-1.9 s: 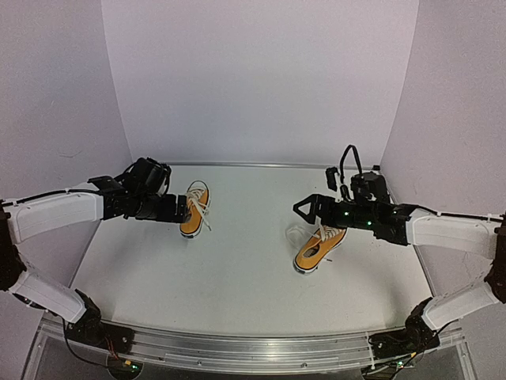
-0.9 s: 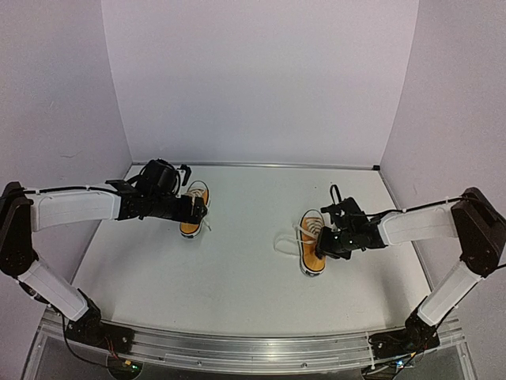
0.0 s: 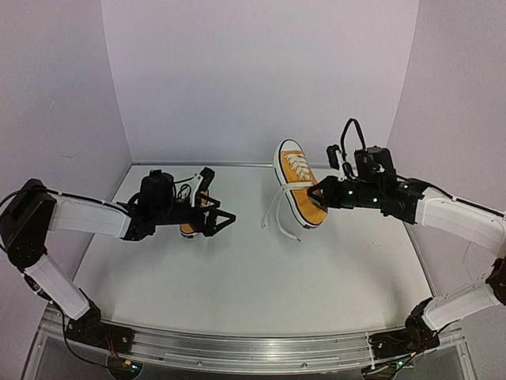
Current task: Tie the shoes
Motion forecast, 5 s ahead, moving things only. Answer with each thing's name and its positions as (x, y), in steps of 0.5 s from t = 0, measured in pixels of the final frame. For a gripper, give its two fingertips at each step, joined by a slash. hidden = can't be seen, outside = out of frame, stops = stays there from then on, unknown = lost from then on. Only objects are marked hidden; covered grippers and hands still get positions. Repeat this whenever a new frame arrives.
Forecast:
orange canvas sneaker: (300, 184) (285, 172) (281, 164) (281, 163) (281, 162) (280, 162) (281, 163) (266, 241) (263, 249) stops
white shoelace: (289, 185) (273, 173) (271, 166) (272, 165) (272, 164) (270, 164) (270, 165) (252, 229) (249, 235) (249, 236) (255, 237)
left gripper: (236, 218)/(220, 203) (254, 229)/(245, 208) (261, 229)/(259, 222) (262, 231)/(259, 218) (262, 241)/(257, 222) (265, 241)/(261, 227) (258, 236)/(257, 233) (232, 228)/(232, 225) (234, 232)/(234, 228) (242, 227)/(242, 224) (238, 232)/(238, 228)
right gripper: (308, 194)/(308, 190) (293, 182)/(292, 178) (288, 175)/(289, 171) (288, 173)/(289, 169) (288, 172)/(289, 168) (287, 172)/(288, 168) (287, 173)/(288, 169) (274, 251)/(275, 245) (260, 223)/(261, 219) (264, 211)/(266, 207) (282, 212)/(284, 206)

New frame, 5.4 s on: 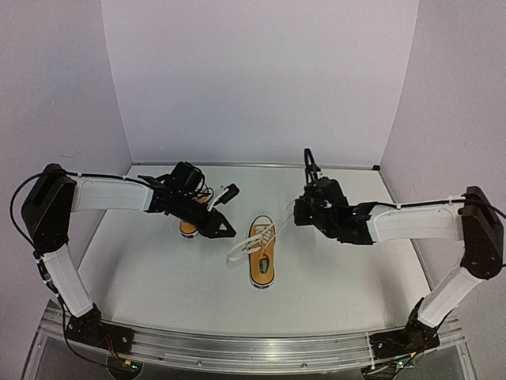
white shoelace: (259, 237) (264, 241) (265, 241) (263, 243) (261, 246) (263, 246) (264, 244) (251, 242) (238, 244) stops
left gripper: (236, 235)/(236, 232) (226, 234)/(227, 230) (236, 238)/(238, 234) (235, 244)/(238, 240) (219, 249)/(222, 246) (228, 248)/(231, 245) (228, 251)/(230, 248) (213, 250)/(214, 246) (203, 243)/(203, 240) (208, 227)/(208, 224) (224, 218)/(224, 215)
right gripper: (295, 214)/(296, 205) (322, 237)/(324, 226) (299, 234)/(299, 226) (283, 232)/(280, 227) (289, 238)/(287, 233) (300, 241)/(299, 233) (303, 208)/(302, 203) (253, 195)/(252, 191) (212, 203)/(212, 199) (227, 210)/(228, 206) (247, 223)/(248, 219)

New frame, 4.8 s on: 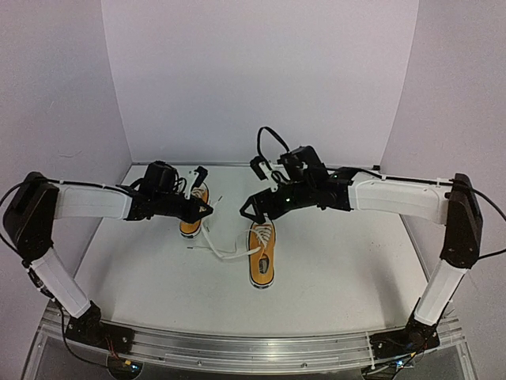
white shoelace: (238, 243) (241, 245) (242, 251) (241, 255) (241, 256) (241, 256) (242, 254) (246, 248) (251, 243) (252, 242) (254, 239)
left gripper: (213, 211)/(213, 208) (238, 226)/(238, 222) (244, 241)/(244, 237) (239, 253)/(242, 248) (238, 253)/(242, 249) (240, 253)/(243, 248) (238, 251)/(241, 246) (230, 246)/(232, 242) (210, 258)/(213, 254) (222, 255)/(225, 252) (219, 250)/(222, 246)
right gripper: (240, 213)/(242, 209) (254, 234)/(255, 230) (249, 249)/(250, 244) (244, 248)/(246, 244) (243, 249)/(244, 245) (246, 249)/(247, 245) (250, 246)/(250, 243) (261, 235)/(262, 232) (270, 228)/(271, 226) (270, 226)/(271, 224) (282, 222)/(283, 219)

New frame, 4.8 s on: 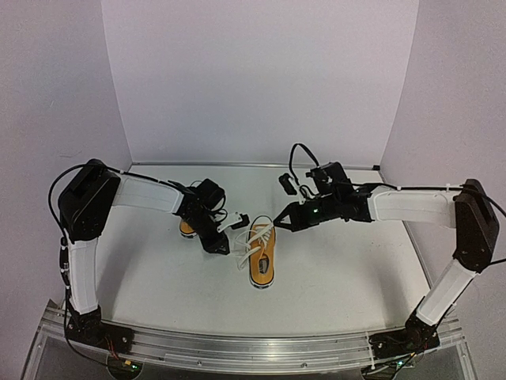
white shoelace: (254, 241) (254, 238) (259, 229) (260, 241) (261, 243) (261, 244) (261, 246) stops
left gripper: (227, 254)/(229, 251) (208, 245)/(212, 240) (191, 214)/(193, 208) (168, 245)/(169, 236) (163, 248)/(165, 240) (161, 250)/(164, 244) (171, 253)/(176, 248) (193, 246)/(201, 237) (211, 237)/(222, 227) (217, 250)/(227, 244) (224, 257)/(232, 253)
right gripper: (273, 224)/(274, 222) (296, 218)/(297, 215) (331, 225)/(331, 222) (350, 247)/(350, 243) (358, 248)/(358, 245) (364, 248)/(364, 244) (354, 244)/(359, 244) (337, 215)/(345, 222) (321, 175)/(327, 186) (306, 174)/(310, 177) (301, 179)/(304, 178)

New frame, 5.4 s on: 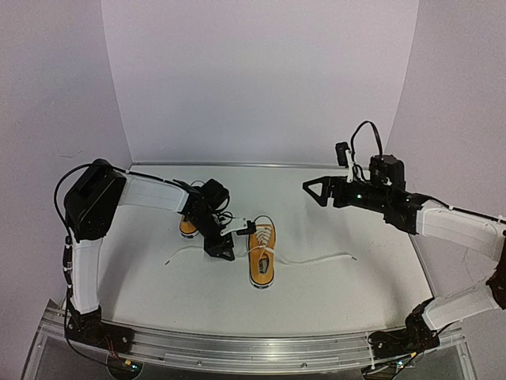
white shoelace: (262, 249) (262, 249) (264, 249) (267, 249) (268, 249) (268, 249) (267, 249) (265, 244) (258, 232) (252, 235) (251, 239)
left gripper: (229, 260)/(235, 257) (233, 259)/(237, 256) (244, 250)/(246, 248) (258, 240)/(259, 237) (262, 239)/(263, 236) (264, 242)/(265, 239) (265, 243)/(266, 240) (264, 246)/(265, 243) (262, 251)/(263, 248) (262, 248)/(262, 245) (262, 246)/(262, 243)
right gripper: (303, 187)/(304, 184) (308, 191)/(309, 187) (313, 205)/(314, 201) (314, 233)/(317, 226) (317, 241)/(321, 232) (321, 249)/(325, 241) (320, 256)/(322, 249) (307, 227)/(306, 222) (268, 178)/(267, 174) (252, 180)/(253, 176) (260, 198)/(262, 193)

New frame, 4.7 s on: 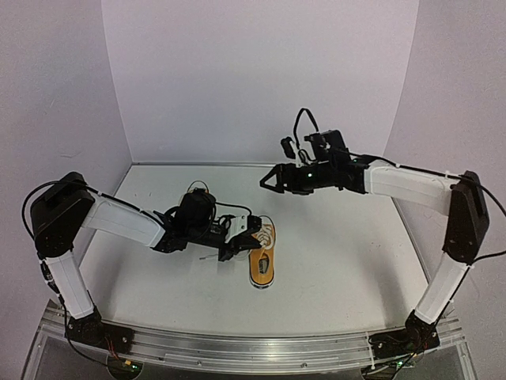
left gripper: (261, 248)/(261, 245) (262, 245)/(262, 242) (263, 243)/(263, 240) (264, 241)/(264, 238) (264, 244)/(263, 235) (243, 203)/(237, 189) (233, 223)/(237, 218) (233, 223)/(238, 220) (230, 225)/(233, 222) (219, 209)/(221, 205) (208, 252)/(213, 247)
right gripper: (260, 185)/(261, 181) (260, 205)/(262, 199) (260, 224)/(263, 218) (261, 238)/(264, 231) (263, 240)/(264, 237) (263, 241)/(264, 238) (263, 241)/(264, 238) (263, 240)/(263, 237) (263, 240)/(263, 237) (263, 237)/(263, 235) (262, 233)/(263, 231)

